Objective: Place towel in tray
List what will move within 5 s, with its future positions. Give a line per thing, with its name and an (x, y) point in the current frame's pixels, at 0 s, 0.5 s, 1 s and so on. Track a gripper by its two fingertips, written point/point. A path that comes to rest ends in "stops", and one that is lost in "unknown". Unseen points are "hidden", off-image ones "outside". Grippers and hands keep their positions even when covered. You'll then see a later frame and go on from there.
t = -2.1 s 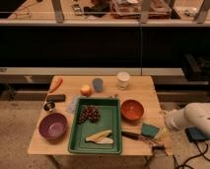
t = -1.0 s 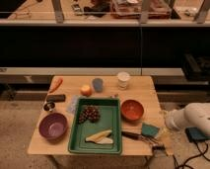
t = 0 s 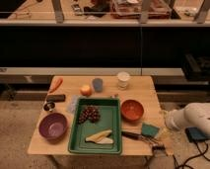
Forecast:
robot's right gripper: (154, 135)/(157, 113) (154, 133)/(157, 111) (149, 114)/(146, 90) (135, 102)/(123, 81) (133, 99)/(119, 79) (123, 78)/(104, 66) (99, 66)/(76, 67) (83, 67)/(60, 75) (79, 67)/(59, 80) (71, 75)/(57, 92) (64, 86)/(49, 101)

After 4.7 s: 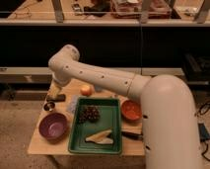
robot's right gripper: (68, 81)/(53, 98) (67, 86)/(52, 101) (79, 91)/(64, 102) (83, 89)/(67, 99) (82, 92)/(67, 103) (79, 92)/(64, 103) (78, 94)/(63, 105) (77, 99)/(63, 110) (75, 103)/(66, 110) (72, 106)/(71, 107) (73, 103)/(72, 104)

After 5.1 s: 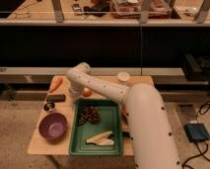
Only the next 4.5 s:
gray towel: (74, 102) (79, 87) (85, 77) (88, 91) (93, 115) (100, 118) (105, 119) (102, 113) (108, 120) (112, 121)
green tray: (97, 127) (97, 127) (97, 127) (97, 127) (97, 127) (97, 127) (97, 127) (97, 127) (98, 127) (101, 127)
bunch of dark grapes: (90, 116) (90, 116) (90, 116) (90, 116) (90, 116) (90, 116) (90, 116) (90, 116) (90, 116) (95, 114)
red bowl: (133, 110) (133, 110) (133, 110) (133, 110) (133, 110) (133, 110) (133, 110) (133, 110) (134, 110) (137, 112)
robot's right gripper: (74, 101)/(73, 102) (76, 84)/(75, 84) (86, 72)/(85, 73) (88, 90)/(87, 91) (93, 114)/(92, 115) (100, 117)/(99, 118) (105, 115)/(99, 118) (107, 107)/(90, 113) (115, 115)/(97, 119) (117, 113)/(99, 116)

